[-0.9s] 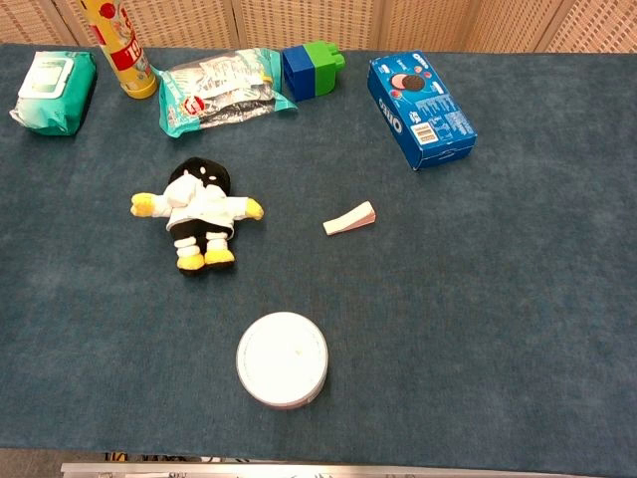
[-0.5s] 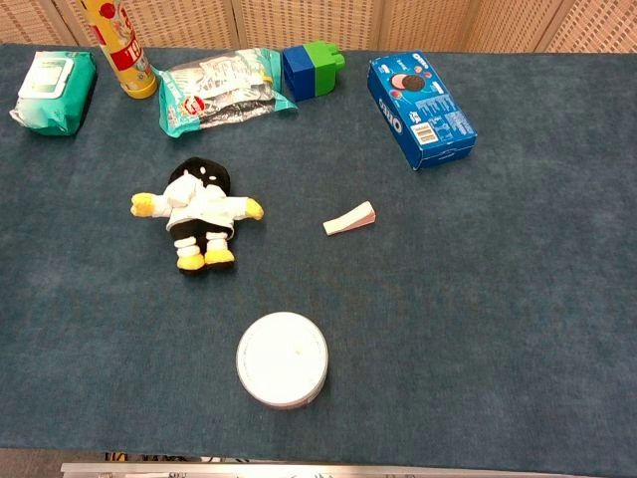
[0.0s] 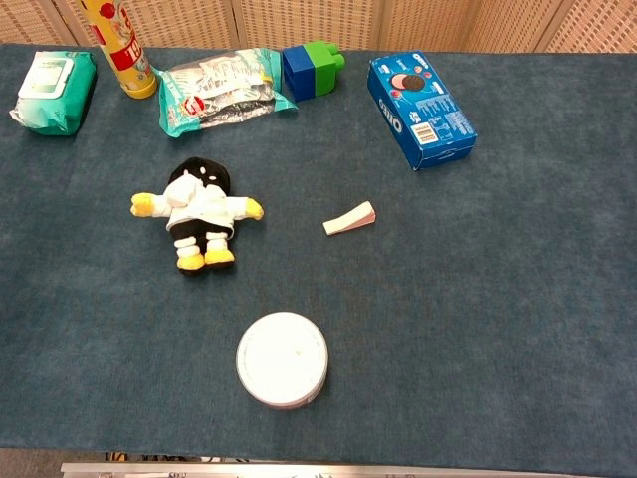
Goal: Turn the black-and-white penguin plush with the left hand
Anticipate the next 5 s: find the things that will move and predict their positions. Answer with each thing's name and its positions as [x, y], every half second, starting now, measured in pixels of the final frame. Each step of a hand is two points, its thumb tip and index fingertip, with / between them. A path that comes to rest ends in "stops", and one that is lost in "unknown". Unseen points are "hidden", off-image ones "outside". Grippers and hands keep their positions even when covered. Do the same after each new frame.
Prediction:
five-fingered robot hand: outside outside [121, 217]/[174, 154] [166, 221]/[215, 163] [189, 176]/[222, 146] [196, 148]/[227, 139] [187, 153]/[223, 152] [190, 146]/[227, 148] [181, 152]/[220, 153] [172, 154]/[212, 156] [172, 160]/[211, 162]

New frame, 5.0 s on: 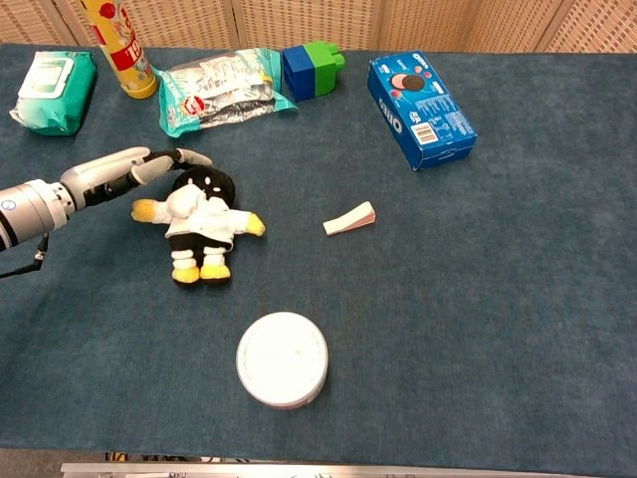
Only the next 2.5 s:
five-fingered robot hand: [172, 160]/[211, 162] [180, 163]/[221, 164] [173, 156]/[215, 158] [136, 176]/[162, 111] outside outside

